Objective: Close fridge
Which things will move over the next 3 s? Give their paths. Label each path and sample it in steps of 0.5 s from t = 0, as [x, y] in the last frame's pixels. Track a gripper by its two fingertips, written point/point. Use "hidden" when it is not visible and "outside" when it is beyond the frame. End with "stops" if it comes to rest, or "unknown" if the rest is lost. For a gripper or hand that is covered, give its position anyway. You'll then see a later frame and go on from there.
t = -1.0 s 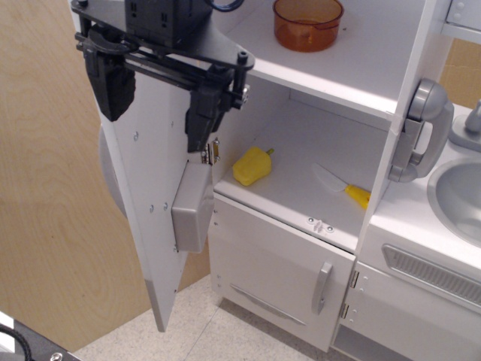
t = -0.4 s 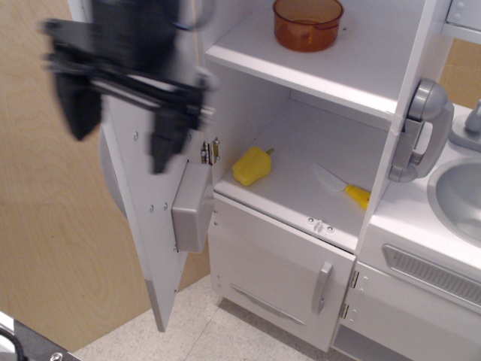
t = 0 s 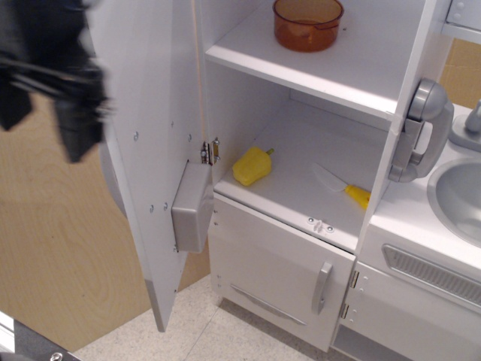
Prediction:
white fridge door: [149, 134] [149, 134] [149, 134] [192, 133] [259, 129] [288, 118] [301, 109]
black robot gripper: [7, 129]/[74, 162] [1, 102]/[38, 132] [6, 56]/[65, 74] [80, 61]/[138, 78] [151, 71]/[208, 87] [186, 58]/[241, 72] [201, 40]/[253, 51]

